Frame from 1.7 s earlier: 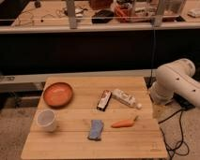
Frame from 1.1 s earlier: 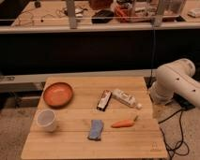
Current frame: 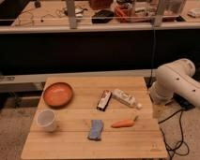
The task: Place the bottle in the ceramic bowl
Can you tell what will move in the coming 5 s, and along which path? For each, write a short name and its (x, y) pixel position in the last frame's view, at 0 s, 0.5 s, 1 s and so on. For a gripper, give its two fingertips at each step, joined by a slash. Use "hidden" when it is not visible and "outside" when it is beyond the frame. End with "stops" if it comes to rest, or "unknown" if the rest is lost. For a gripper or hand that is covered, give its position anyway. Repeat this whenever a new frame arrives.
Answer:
robot's right gripper: (156, 117)/(150, 94) (149, 114)/(142, 93) (146, 113)/(139, 92) (146, 113)/(137, 93) (145, 114)/(136, 94) (143, 114)/(135, 94) (141, 114)/(133, 95) (140, 114)/(132, 96) (139, 115)/(131, 97) (139, 116)/(132, 98) (139, 116)/(133, 99)

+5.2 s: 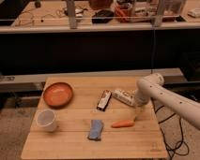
white plastic bottle: (127, 99) (125, 112) (119, 108) (119, 107) stops
robot's right gripper: (139, 115)/(134, 100) (138, 111)/(137, 106) (138, 110)/(137, 108) (138, 109)/(137, 108) (138, 114)/(134, 103) (137, 114)/(132, 102) (136, 114)/(132, 103) (136, 114)/(131, 103) (134, 113)/(130, 106) (135, 113)/(132, 106) (133, 114)/(130, 107)

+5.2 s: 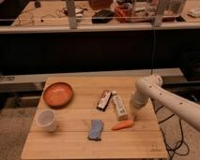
robot's right gripper: (134, 114)/(131, 108) (133, 115)/(129, 108) (133, 114)/(130, 109) (133, 115)/(130, 109) (132, 115)/(130, 110) (133, 115)/(130, 110) (133, 116)/(130, 110) (133, 115)/(131, 111) stops

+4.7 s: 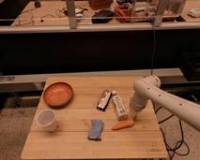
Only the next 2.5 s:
robot's right gripper: (134, 116)/(131, 111) (134, 117)/(131, 112) (136, 119)/(129, 108) (137, 117)/(125, 100) (136, 112)/(123, 96) (135, 107)/(119, 93)

